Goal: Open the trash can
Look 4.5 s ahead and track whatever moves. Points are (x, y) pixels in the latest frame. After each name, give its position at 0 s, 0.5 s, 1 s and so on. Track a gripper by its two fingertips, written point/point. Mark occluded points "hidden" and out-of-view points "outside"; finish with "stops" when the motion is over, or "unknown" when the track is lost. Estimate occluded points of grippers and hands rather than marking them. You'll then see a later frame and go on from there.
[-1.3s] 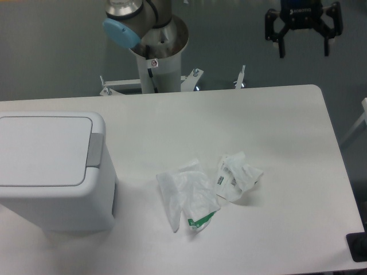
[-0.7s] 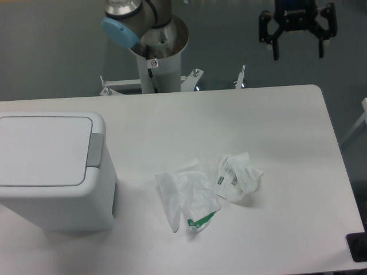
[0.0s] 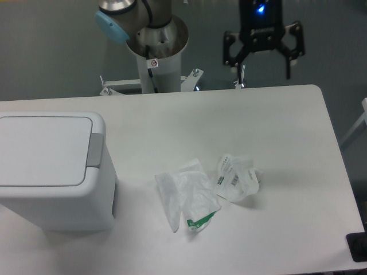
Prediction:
white trash can lid: (44, 151) (44, 151) (44, 151) (44, 151) (44, 151) (44, 151) (44, 151) (44, 151) (13, 132) (3, 135)
gripper: (291, 74)/(246, 79) (243, 121)/(199, 128) (214, 151)/(171, 159) (173, 158)/(129, 162) (154, 155)/(110, 157) (145, 155)/(101, 156) stops

